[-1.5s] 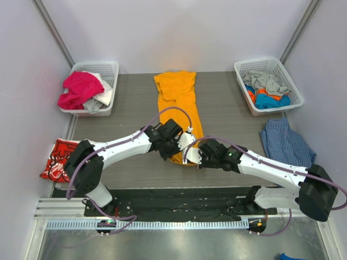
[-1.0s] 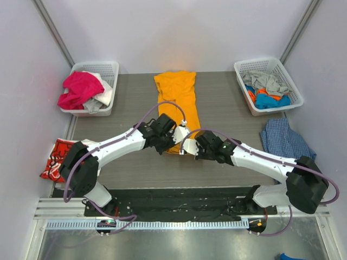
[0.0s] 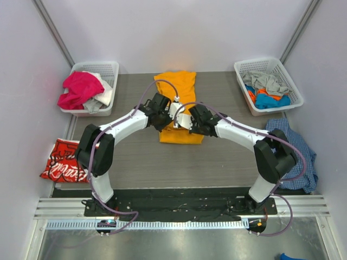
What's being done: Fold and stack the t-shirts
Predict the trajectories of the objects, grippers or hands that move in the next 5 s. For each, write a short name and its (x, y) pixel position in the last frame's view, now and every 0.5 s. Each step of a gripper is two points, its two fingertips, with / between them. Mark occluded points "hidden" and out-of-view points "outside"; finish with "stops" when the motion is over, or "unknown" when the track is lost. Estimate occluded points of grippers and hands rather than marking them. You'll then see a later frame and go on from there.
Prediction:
robot's left gripper: (164, 127)/(164, 128) (161, 120)/(161, 120) (160, 115)/(160, 116) (159, 113)/(159, 113) (157, 107)/(159, 109) (152, 97)/(159, 102) (150, 88)/(163, 98) (148, 97)/(161, 108) (150, 105)/(163, 118) (150, 111)/(162, 124) (153, 124)/(161, 137)
robot's right gripper: (203, 127)/(203, 127) (199, 118)/(199, 118) (198, 114)/(198, 114) (196, 111)/(196, 111) (196, 109)/(197, 104) (196, 102)/(198, 97) (202, 104)/(205, 98) (199, 111)/(207, 100) (194, 131)/(200, 119) (190, 139)/(195, 127) (192, 141)/(196, 130)

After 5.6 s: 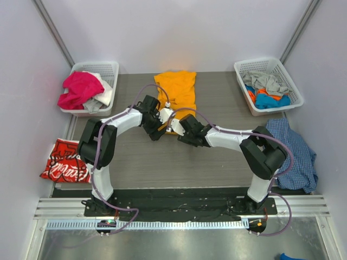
orange t-shirt: (176, 103) (176, 103) (176, 103) (176, 103) (176, 107) (175, 120) (174, 126) (174, 123) (174, 118) (174, 115) (175, 110)
robot's left gripper: (151, 128)/(158, 139) (154, 126)/(160, 135) (155, 126)/(160, 133) (157, 129)/(158, 130) (154, 134)/(155, 134) (153, 150)/(153, 151) (149, 157)/(149, 157) (150, 143)/(150, 143) (155, 123)/(155, 123) (156, 109)/(157, 109) (159, 98)/(159, 98)
robot's right gripper: (194, 139)/(197, 129) (193, 136)/(196, 128) (192, 134)/(195, 127) (191, 130)/(191, 129) (191, 133)/(191, 133) (191, 153)/(191, 153) (189, 159)/(189, 159) (192, 141)/(192, 141) (193, 125)/(193, 125) (193, 112)/(193, 112) (195, 106)/(195, 106)

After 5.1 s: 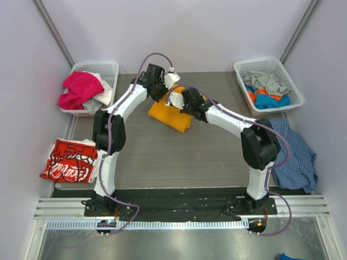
orange t-shirt: (175, 109) (176, 106) (178, 102) (182, 101) (182, 100) stops
robot's left gripper: (160, 97)/(161, 98) (162, 94)/(162, 94) (164, 88)/(164, 89) (155, 77)/(163, 85) (157, 83)/(164, 91) (153, 85)/(161, 92) (145, 82)/(155, 90) (152, 91)/(162, 98) (159, 85)/(169, 92) (159, 93)/(168, 100) (158, 93)/(167, 100)
robot's right gripper: (196, 107)/(196, 107) (198, 101)/(198, 101) (199, 99)/(199, 99) (206, 99)/(206, 98) (203, 91)/(203, 91) (201, 88)/(202, 86) (199, 89)/(205, 81) (203, 92)/(212, 84) (206, 103)/(216, 96) (200, 96)/(210, 89) (193, 101)/(202, 95)

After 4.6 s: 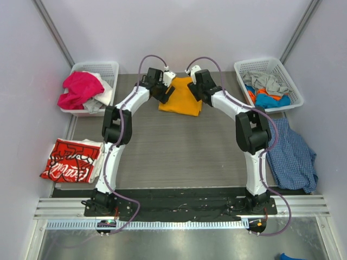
orange t-shirt: (181, 97) (181, 98) (180, 110) (180, 129) (181, 138) (180, 141) (178, 142) (178, 142) (178, 142) (178, 141) (177, 139)
robot's left gripper: (159, 93)/(168, 100) (158, 94)/(167, 101) (157, 100)/(165, 109) (150, 120)/(158, 129) (145, 133)/(153, 143) (148, 114)/(157, 123) (170, 106)/(176, 114) (174, 116)/(178, 123) (177, 116)/(180, 121) (180, 120)/(180, 121) (181, 113)/(181, 113)
robot's right gripper: (199, 94)/(210, 88) (192, 102)/(202, 96) (193, 114)/(201, 106) (193, 138)/(199, 128) (187, 154)/(192, 142) (189, 150)/(194, 137) (199, 134)/(209, 122) (203, 134)/(213, 123) (204, 135)/(213, 124) (205, 137)/(214, 126) (205, 138)/(214, 127)

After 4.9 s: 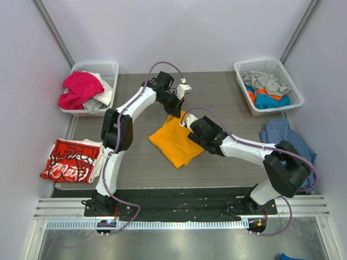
orange t-shirt: (177, 140) (177, 137) (176, 134) (175, 131) (174, 130) (173, 128) (172, 127) stops
robot's left gripper: (180, 117)/(180, 117) (180, 110)/(180, 110) (175, 110)/(175, 110) (172, 109)/(173, 109) (171, 107)/(171, 107) (167, 106)/(167, 106) (165, 106)/(165, 106) (162, 105)/(162, 105) (157, 102)/(163, 110) (147, 99)/(157, 110) (144, 102)/(154, 110)
robot's right gripper: (205, 138)/(214, 127) (206, 138)/(215, 127) (207, 138)/(216, 127) (207, 139)/(216, 129) (207, 139)/(216, 128) (207, 140)/(216, 129) (207, 140)/(216, 130) (207, 141)/(216, 130) (207, 141)/(216, 130) (197, 126)/(209, 116) (185, 121)/(196, 111)

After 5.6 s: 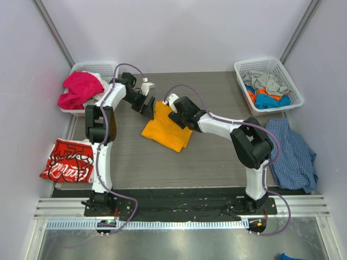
orange t-shirt: (170, 126) (170, 126) (172, 128) (180, 131) (181, 134) (168, 135) (155, 137) (136, 140) (114, 146) (90, 156) (79, 160)
robot's left gripper: (145, 114)/(154, 118) (148, 117)/(155, 121) (156, 122)/(163, 126) (163, 129)/(168, 131) (168, 137)/(168, 137) (160, 140)/(161, 140) (141, 138)/(141, 138) (121, 138)/(121, 139) (98, 140)/(98, 141) (67, 151)/(68, 152) (51, 163)/(51, 163)
robot's right gripper: (183, 120)/(192, 110) (182, 120)/(191, 109) (182, 120)/(191, 109) (183, 122)/(192, 112) (185, 124)/(193, 114) (188, 123)/(197, 112) (191, 126)/(200, 115) (192, 126)/(201, 116) (194, 130)/(203, 119) stops

